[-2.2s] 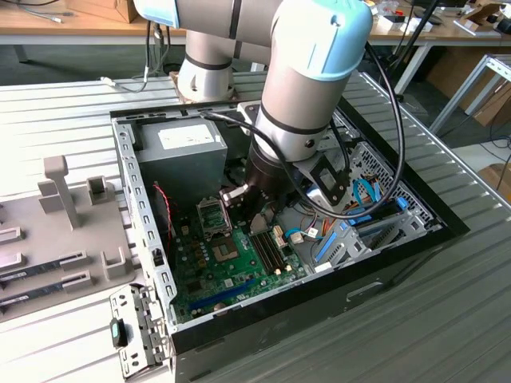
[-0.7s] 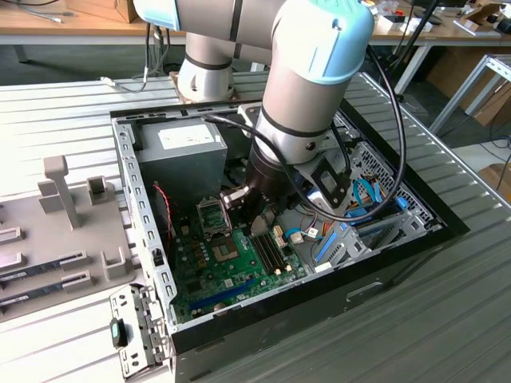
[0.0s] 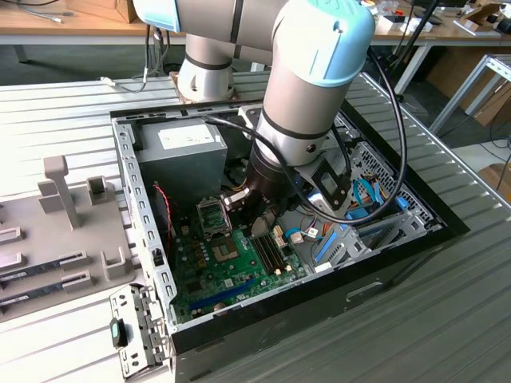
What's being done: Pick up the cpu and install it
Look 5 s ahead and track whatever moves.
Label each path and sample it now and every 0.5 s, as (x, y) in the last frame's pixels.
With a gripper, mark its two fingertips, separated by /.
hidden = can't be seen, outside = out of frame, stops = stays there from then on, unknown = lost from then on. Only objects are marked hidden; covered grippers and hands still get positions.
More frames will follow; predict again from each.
silver square CPU: (259, 227) (259, 227) (259, 227) (259, 227) (255, 228) (251, 229) (247, 231) (243, 232) (239, 233) (234, 233) (230, 232)
gripper: (268, 224)/(246, 231) (268, 224)/(246, 231) (268, 225)/(246, 231) (268, 225)/(246, 231) (264, 226)/(243, 232) (259, 227)/(237, 234) (256, 228)/(235, 235) (252, 231)/(230, 237) (249, 232)/(228, 238) (243, 231)/(221, 238) (239, 231)/(218, 238)

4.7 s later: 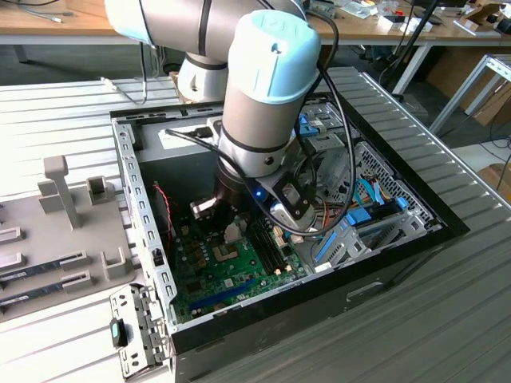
silver square CPU: (232, 232) (230, 233) (229, 234) (228, 235) (228, 238) (227, 240) (227, 242) (226, 244) (226, 246) stops
gripper: (241, 231)/(220, 238) (239, 231)/(218, 238) (238, 233)/(217, 240) (238, 234)/(217, 240) (237, 235)/(216, 242) (235, 240)/(214, 247) (235, 242)/(214, 249) (235, 243)/(214, 250) stops

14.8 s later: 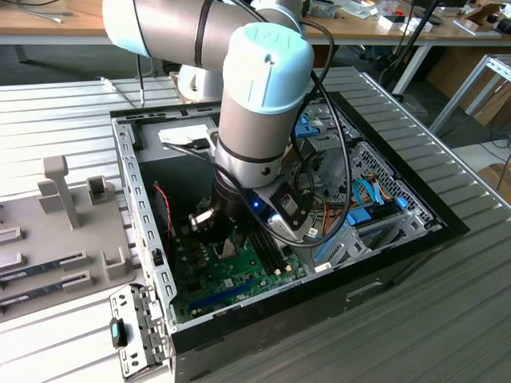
gripper: (239, 243)/(220, 249) (239, 241)/(220, 247) (237, 240)/(236, 240) (242, 229)/(241, 229) (251, 224)/(251, 224) (252, 223)/(252, 223) (252, 223)/(252, 223) (252, 223)/(252, 223) (251, 218)/(251, 218) (249, 212)/(249, 212) (249, 208)/(249, 208)

